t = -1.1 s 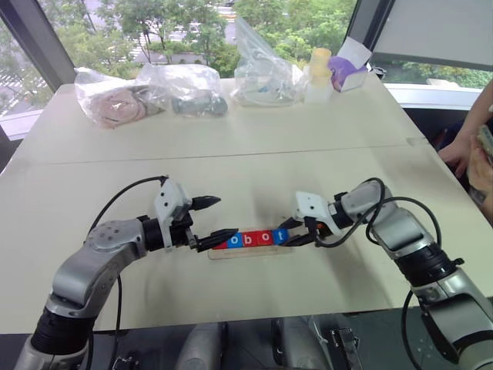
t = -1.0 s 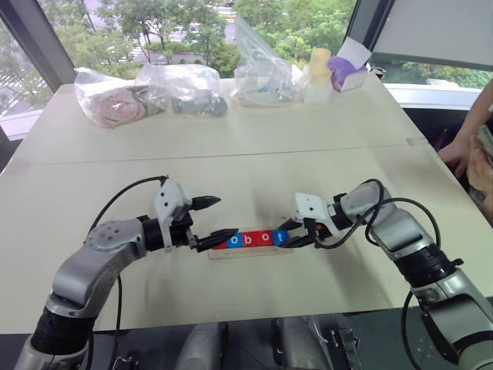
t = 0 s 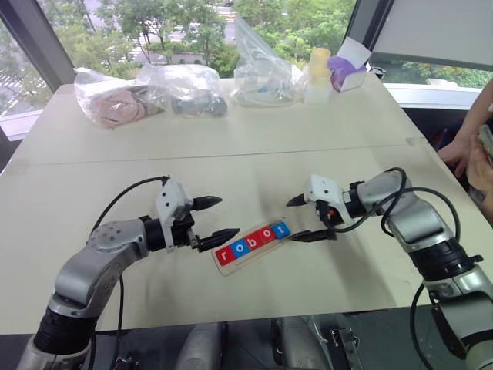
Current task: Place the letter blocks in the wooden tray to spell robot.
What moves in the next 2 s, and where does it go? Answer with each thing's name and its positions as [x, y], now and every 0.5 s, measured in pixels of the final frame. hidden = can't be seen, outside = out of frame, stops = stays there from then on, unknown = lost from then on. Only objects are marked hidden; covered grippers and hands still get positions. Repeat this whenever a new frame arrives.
red letter r block: [225, 255] [225, 255] [224, 256] [220, 254] [214, 252]

